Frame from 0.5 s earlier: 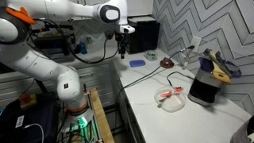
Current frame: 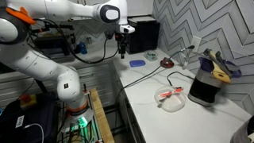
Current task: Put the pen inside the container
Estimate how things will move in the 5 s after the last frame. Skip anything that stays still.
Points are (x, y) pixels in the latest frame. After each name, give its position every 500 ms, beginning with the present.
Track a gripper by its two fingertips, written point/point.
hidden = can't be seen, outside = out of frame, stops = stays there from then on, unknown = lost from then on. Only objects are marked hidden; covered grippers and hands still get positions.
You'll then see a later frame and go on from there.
orange-red pen: (171, 93) (171, 93) (171, 93) (171, 93) (171, 93) (171, 93) (171, 93) (171, 93) (171, 93) (171, 94) (174, 87)
gripper: (123, 59)/(120, 54) (126, 60)/(125, 54) (138, 70)/(140, 63) (138, 71)/(141, 64) (152, 66)/(153, 58) (170, 77)/(167, 70) (173, 85)/(168, 76) (178, 96)/(171, 88) (175, 99)/(169, 92) (172, 98)/(169, 94) (173, 92)/(172, 91)

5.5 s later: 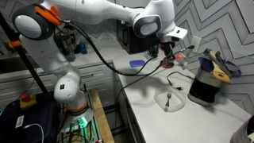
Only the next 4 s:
orange-red pen: (172, 60) (154, 51) (152, 47) (152, 43) (155, 45) (158, 46) (157, 49) (156, 52) (156, 55)
gripper: (171, 65)/(170, 64) (152, 54)/(151, 53) (153, 53)/(152, 52) (153, 45)/(153, 44) (158, 44)/(157, 44) (159, 48)/(159, 47) (158, 50)/(157, 50) (156, 53)/(155, 52) (158, 47)/(154, 44)

